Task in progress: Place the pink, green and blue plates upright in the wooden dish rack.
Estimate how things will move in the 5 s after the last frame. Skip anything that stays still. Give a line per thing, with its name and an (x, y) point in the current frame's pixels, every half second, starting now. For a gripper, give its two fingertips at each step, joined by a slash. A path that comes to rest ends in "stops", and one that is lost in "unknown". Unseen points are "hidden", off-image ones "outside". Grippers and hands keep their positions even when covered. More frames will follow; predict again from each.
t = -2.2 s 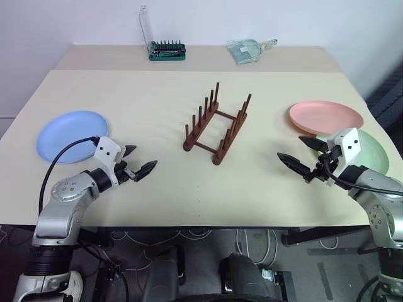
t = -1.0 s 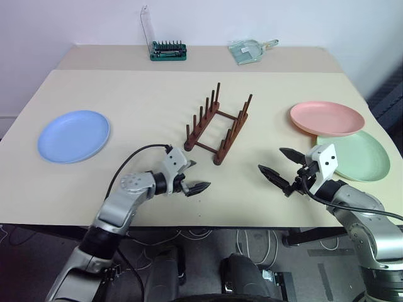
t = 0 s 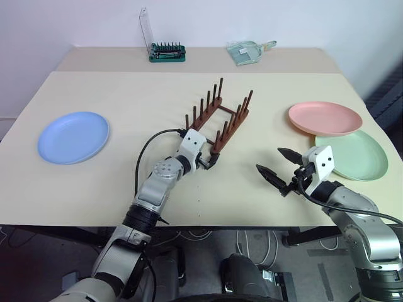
wooden dish rack: (217, 123) (215, 118) (218, 126) (224, 134) (231, 141) (236, 145) (236, 141) (236, 137) (236, 135) stops
left gripper: (195, 135)/(219, 151) (202, 140)/(213, 147) (202, 153)/(207, 156) (199, 155)/(204, 164) (197, 155)/(202, 172) (188, 159)/(193, 174) (195, 159)/(198, 168) (201, 159)/(204, 162) (202, 158)/(204, 159) (204, 158)/(206, 160) (216, 170)/(217, 173)
right gripper: (256, 164)/(277, 148) (256, 165)/(277, 149) (256, 172)/(277, 155) (257, 178)/(278, 161) (259, 184)/(280, 167) (263, 183)/(278, 170) (262, 173)/(272, 165) (261, 163)/(266, 160) (263, 160)/(266, 158) (272, 155)/(278, 149) (299, 141)/(318, 120)

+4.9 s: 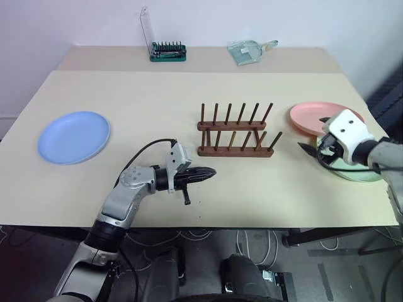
pink plate: (326, 118) (330, 119) (324, 118) (336, 50) (303, 57) (295, 74) (293, 90) (286, 100) (280, 109) stops
green plate: (353, 154) (355, 154) (355, 154) (355, 154) (355, 154) (355, 154) (355, 154) (355, 154) (355, 154) (358, 153) (363, 151)
left gripper: (215, 170)/(217, 172) (217, 171)/(219, 173) (216, 172)/(217, 174) (217, 162)/(218, 164) (217, 160)/(219, 161) (218, 159)/(219, 160) (219, 159)/(220, 160) (219, 159)/(220, 161) stops
right gripper: (297, 143)/(319, 120) (307, 133)/(318, 121) (312, 130)/(316, 125) (314, 66)/(329, 64) (308, 51)/(316, 52) (304, 61)/(311, 63) (301, 75)/(308, 76) (315, 96)/(331, 93) (329, 117)/(353, 110) (334, 148)/(351, 140) (342, 155)/(347, 150)

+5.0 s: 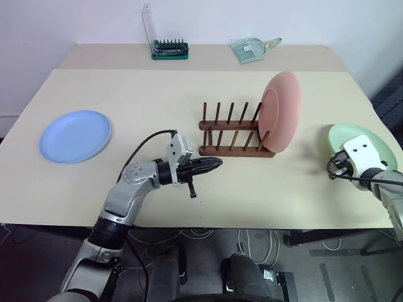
pink plate: (278, 111) (278, 111) (278, 111) (279, 111) (280, 111) (287, 113) (292, 115) stops
green plate: (363, 151) (356, 3) (246, 58) (247, 86) (245, 106) (246, 110) (246, 110) (246, 110) (249, 111) (246, 110) (246, 110)
blue plate: (73, 137) (73, 137) (73, 137) (73, 137) (73, 137) (73, 137) (73, 137) (73, 137) (74, 134) (75, 132) (99, 118)
left gripper: (222, 160)/(223, 162) (225, 161)/(227, 164) (225, 160)/(226, 163) (223, 160)/(225, 163) (222, 160)/(224, 162) (222, 160)/(224, 162) (203, 146)/(211, 151) (158, 111)/(180, 123) (25, 124)/(30, 137) (42, 140)/(41, 148) (67, 120)/(65, 125)
right gripper: (342, 155)/(347, 150) (327, 18)/(348, 15) (243, 59)/(256, 60) (245, 80)/(255, 81) (244, 96)/(253, 96) (239, 92)/(259, 97) (237, 88)/(259, 83) (229, 89)/(253, 62) (194, 123)/(207, 87) (196, 126)/(210, 92) (200, 125)/(215, 94)

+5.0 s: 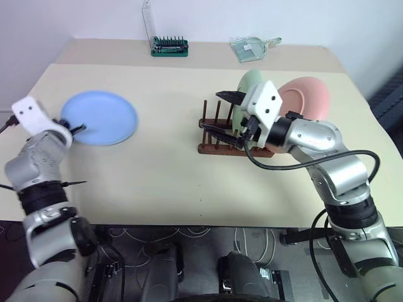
blue plate: (99, 118) (142, 55) (178, 52) (182, 54) (183, 52) (188, 49) (199, 57) (203, 74) (208, 91) (212, 105) (212, 108)
left gripper: (67, 120)/(65, 125) (102, 47)/(103, 52) (136, 38)/(137, 43) (140, 35)/(143, 43) (94, 39)/(109, 41) (55, 75)/(83, 67) (136, 124)/(158, 136) (157, 138)/(176, 156) (159, 142)/(178, 161) (161, 145)/(179, 165) (162, 146)/(180, 166)
right gripper: (200, 125)/(215, 94) (186, 121)/(193, 85) (179, 123)/(183, 88) (184, 112)/(184, 101) (182, 102)/(182, 97) (182, 89)/(186, 85) (190, 79)/(201, 77) (197, 82)/(208, 80) (202, 89)/(212, 87) (206, 91)/(217, 90) (205, 75)/(227, 70)

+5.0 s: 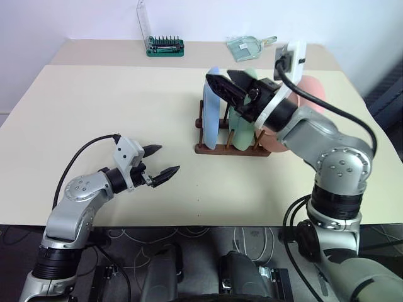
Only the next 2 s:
pink plate: (292, 115) (292, 114) (289, 113) (278, 111) (278, 111)
left gripper: (162, 146)/(180, 166) (175, 153)/(190, 175) (186, 159)/(198, 182) (184, 156)/(198, 179) (158, 145)/(174, 163)
right gripper: (205, 75)/(227, 70) (261, 90)/(274, 84) (310, 111)/(312, 108) (299, 106)/(302, 103) (318, 137)/(321, 135)

